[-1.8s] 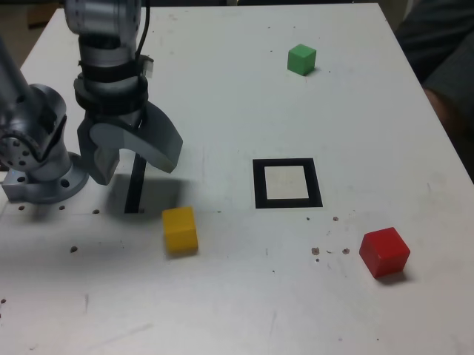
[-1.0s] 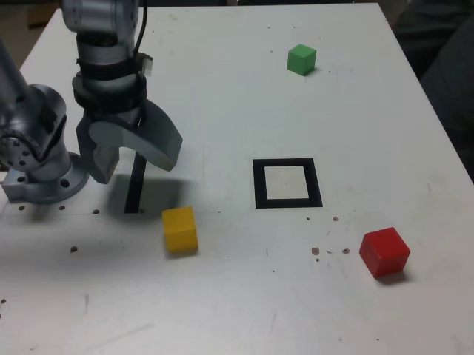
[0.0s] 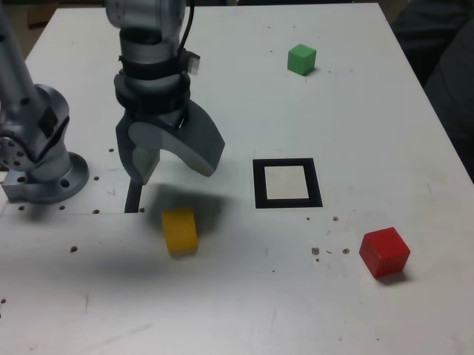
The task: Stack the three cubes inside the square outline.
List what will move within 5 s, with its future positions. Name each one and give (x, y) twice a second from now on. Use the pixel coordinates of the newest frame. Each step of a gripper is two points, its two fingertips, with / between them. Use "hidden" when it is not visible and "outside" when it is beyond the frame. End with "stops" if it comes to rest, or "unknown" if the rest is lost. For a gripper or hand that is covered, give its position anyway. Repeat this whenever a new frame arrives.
red cube: (384, 252) (384, 252) (384, 252) (384, 252) (384, 252) (384, 252) (384, 252) (384, 252) (384, 252) (384, 253) (376, 244)
gripper: (216, 190)/(151, 175) (251, 194)/(184, 174) (295, 210)/(225, 183) (344, 218)/(272, 183) (397, 254)/(322, 208) (429, 277)/(355, 225) (428, 290)/(372, 224) (422, 293)/(370, 227) (414, 300)/(371, 241) (393, 267)/(376, 244) (392, 267)/(375, 244)

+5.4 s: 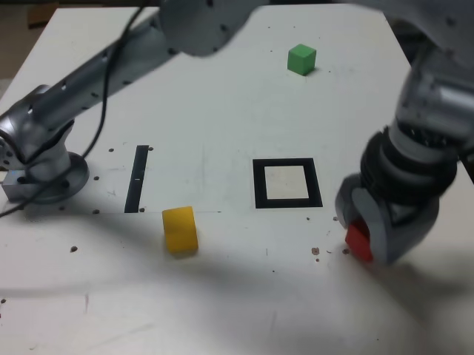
red cube: (369, 237) (327, 190) (292, 152) (285, 155) (286, 163) (286, 171) (288, 176) stops
gripper: (386, 254)/(367, 232) (350, 195)/(327, 178) (307, 158)/(282, 149) (299, 161)/(274, 157) (296, 170)/(273, 166) (324, 180)/(272, 172) (328, 178)/(266, 168) (299, 156)/(234, 146) (260, 172)/(194, 155) (236, 199)/(171, 172) (223, 219)/(163, 183)

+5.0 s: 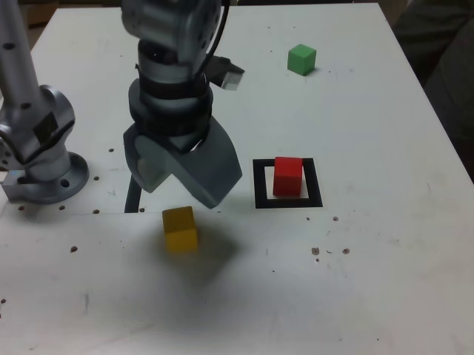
yellow cube: (180, 230) (180, 230) (180, 230) (180, 230) (180, 229) (179, 227) (179, 218) (188, 177) (227, 151) (274, 145) (285, 152)
gripper: (223, 219)/(163, 183) (209, 238)/(171, 184) (198, 251)/(166, 195) (197, 262)/(169, 208) (198, 251)/(176, 211) (187, 238)/(176, 218) (186, 230)/(175, 211) (200, 184)/(184, 165) (242, 151)/(221, 139) (292, 153)/(269, 145) (299, 157)/(277, 150)

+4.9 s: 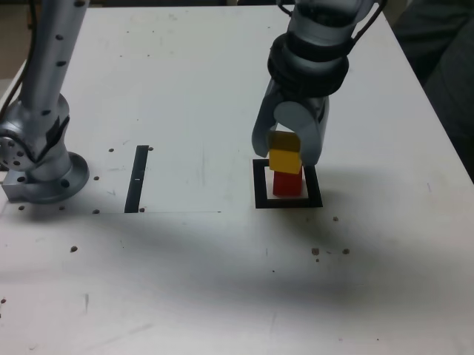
gripper: (299, 158)/(276, 151) (296, 155)/(274, 148) (318, 167)/(274, 152) (333, 171)/(269, 149) (313, 126)/(250, 105) (307, 96)/(250, 74) (316, 66)/(264, 47) (330, 58)/(283, 40) (334, 66)/(289, 47) (324, 73)/(285, 49) (323, 82)/(287, 58)

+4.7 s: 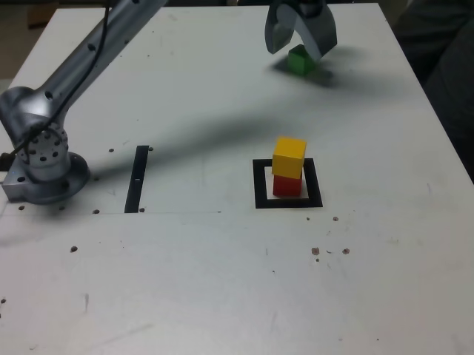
green cube: (302, 60) (302, 60) (300, 61) (292, 54) (284, 48) (275, 51) (266, 70) (268, 89) (276, 114) (281, 127) (284, 131)
gripper: (323, 76)/(285, 51) (317, 81)/(287, 60) (304, 73)/(291, 63) (304, 70)/(290, 60) (300, 62)/(284, 53) (287, 67)/(268, 58) (279, 87)/(257, 78) (281, 107)/(257, 99) (288, 130)/(263, 122) (295, 146)/(270, 137) (313, 154)/(272, 140)

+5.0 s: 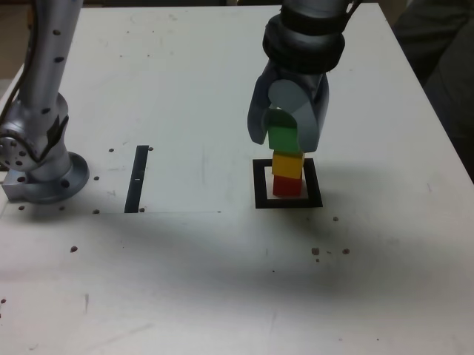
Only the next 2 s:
gripper: (313, 154)/(272, 140) (338, 159)/(270, 136) (327, 141)/(258, 120) (283, 134)/(215, 119) (210, 151)/(143, 134)

